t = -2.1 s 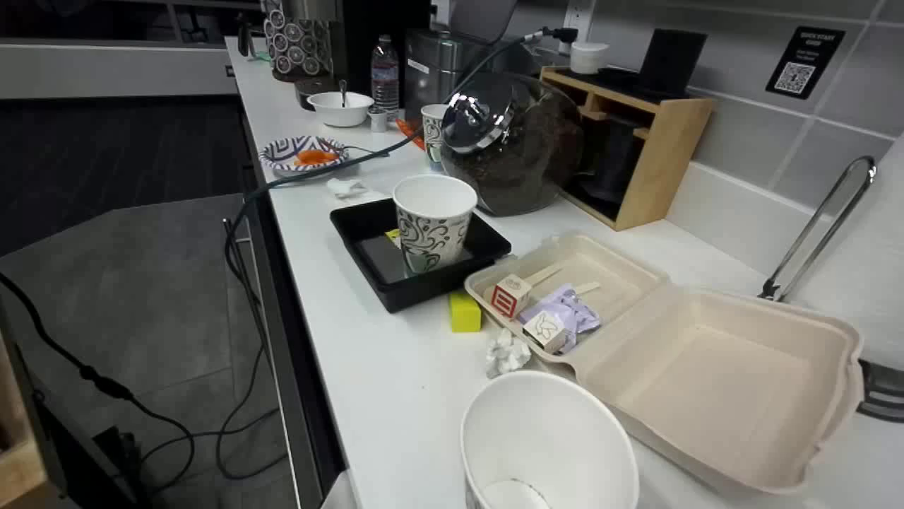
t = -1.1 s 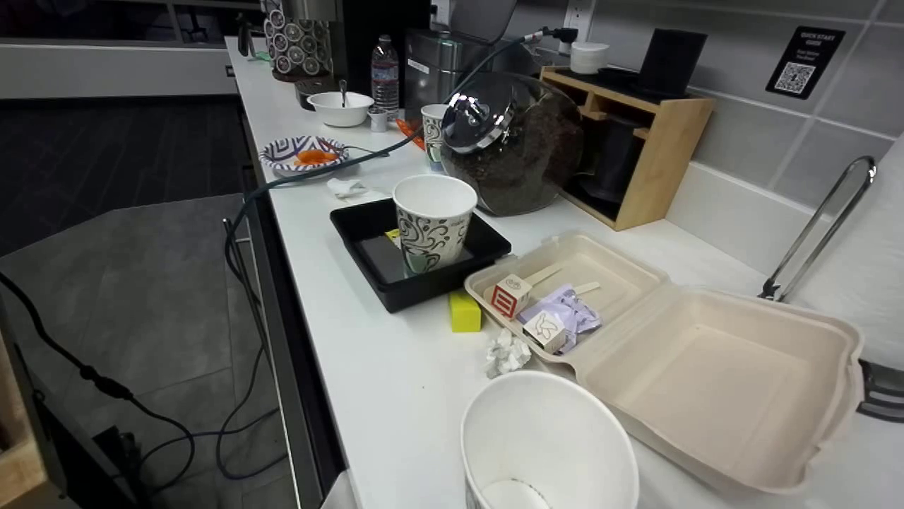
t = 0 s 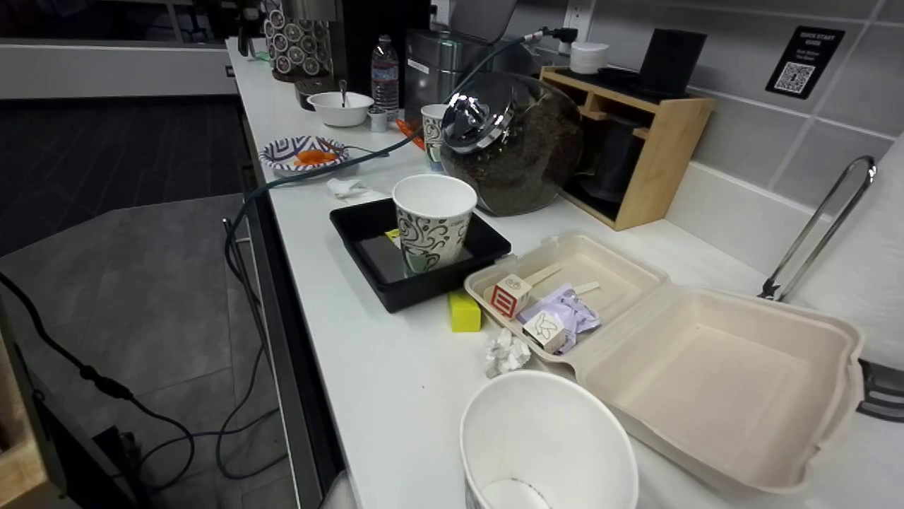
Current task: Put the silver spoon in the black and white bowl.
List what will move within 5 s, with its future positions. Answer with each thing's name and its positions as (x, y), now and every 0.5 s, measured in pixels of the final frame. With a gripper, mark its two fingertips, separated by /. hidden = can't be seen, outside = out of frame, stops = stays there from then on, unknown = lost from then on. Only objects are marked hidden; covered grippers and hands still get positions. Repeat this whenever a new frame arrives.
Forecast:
gripper: (254, 37)/(224, 39) (281, 64)/(248, 58) (300, 69)/(271, 62) (375, 110)/(347, 106) (392, 132)/(364, 128) (388, 149)/(360, 143) (388, 161)/(371, 156) (384, 161)/(378, 159) (392, 139)/(386, 137) (383, 109)/(379, 107) (349, 124)/(345, 121)

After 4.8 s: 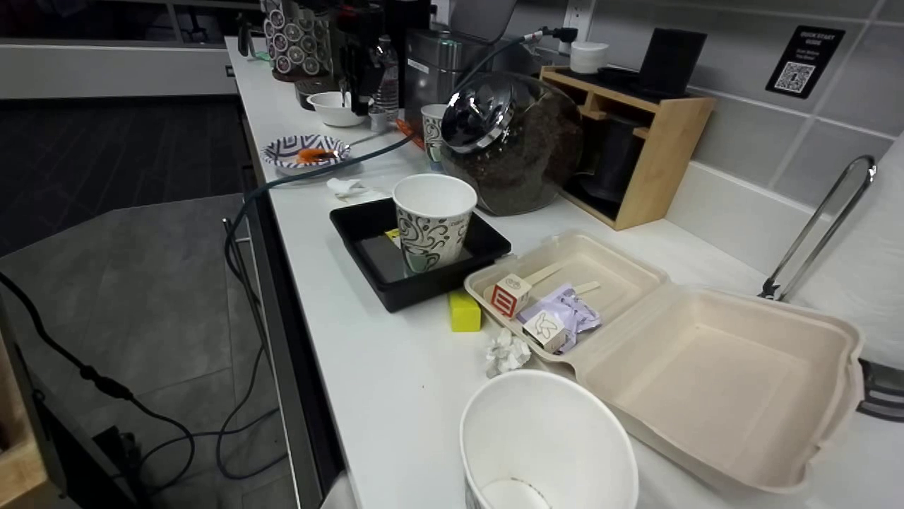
silver spoon: (356, 143) (356, 148) (356, 151) (356, 152) (358, 155) (358, 154) (356, 151) (356, 151) (357, 150) (358, 140) (348, 108)
gripper: (364, 116)/(360, 113) (333, 135)/(330, 131) (335, 133)/(325, 118) (348, 145)/(334, 122) (351, 154)/(340, 129) (357, 153)/(347, 128) (356, 164)/(349, 140) (363, 170)/(361, 152) (371, 168)/(371, 162) (378, 158)/(378, 157) (368, 126)/(368, 125)

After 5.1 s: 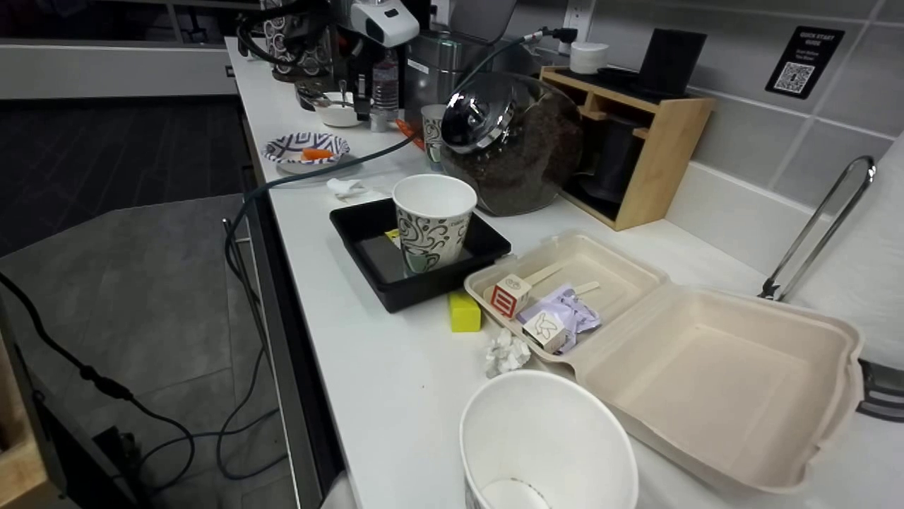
silver spoon: (346, 103) (335, 98) (327, 105) (318, 103) (300, 69) (296, 69) (288, 73) (279, 77) (291, 101) (303, 137) (307, 143)
gripper: (364, 122)/(364, 121) (351, 104)/(351, 103) (350, 112)/(350, 111) (353, 135)/(354, 133) (319, 75)/(319, 73) (324, 64)/(325, 63) (307, 75)/(308, 73) (302, 76)/(303, 75) (316, 107)/(317, 105) (324, 140)/(325, 138) (330, 145)/(331, 143)

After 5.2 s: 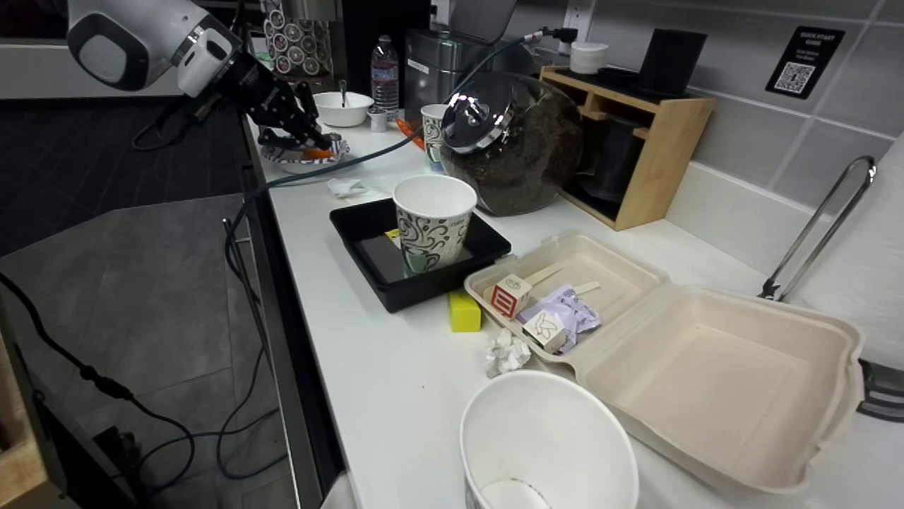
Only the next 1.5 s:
gripper: (328, 147)/(329, 146) (326, 155)/(328, 152) (321, 159)/(336, 135) (319, 157)/(338, 126)

